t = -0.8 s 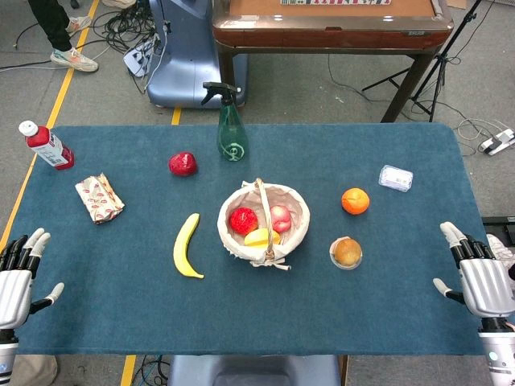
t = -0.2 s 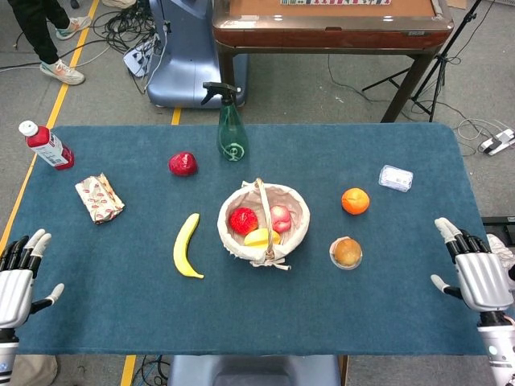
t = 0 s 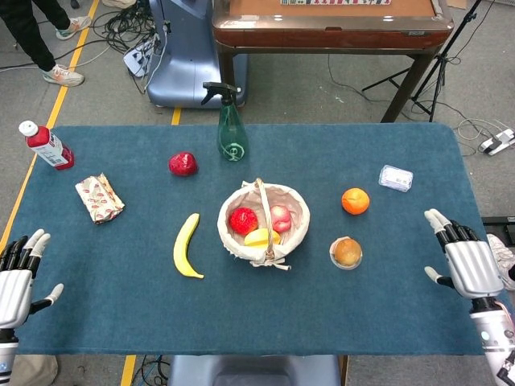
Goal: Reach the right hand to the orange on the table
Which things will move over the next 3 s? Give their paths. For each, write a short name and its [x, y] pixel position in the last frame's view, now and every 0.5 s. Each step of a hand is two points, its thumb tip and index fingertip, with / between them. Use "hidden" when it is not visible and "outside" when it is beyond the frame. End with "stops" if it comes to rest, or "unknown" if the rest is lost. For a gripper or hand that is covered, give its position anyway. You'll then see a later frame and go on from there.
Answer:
orange: [355, 201] [355, 201] [355, 201] [351, 201] [328, 203] [298, 208] [270, 224]
left robot hand: [61, 285]/[48, 235] [58, 287]/[44, 236] [55, 288]/[40, 238] [50, 290]/[33, 240] [47, 291]/[30, 241] [45, 292]/[27, 241] [43, 292]/[24, 242]
right robot hand: [426, 269]/[426, 212] [395, 236]/[387, 185] [373, 222]/[363, 175] [354, 216]/[346, 184] [329, 218]/[318, 188] [306, 222]/[290, 188] [299, 227]/[278, 183]
human hand: outside outside outside [83, 23]/[86, 31] [144, 20]/[154, 23] [204, 17]/[222, 16] [204, 18]/[220, 16]

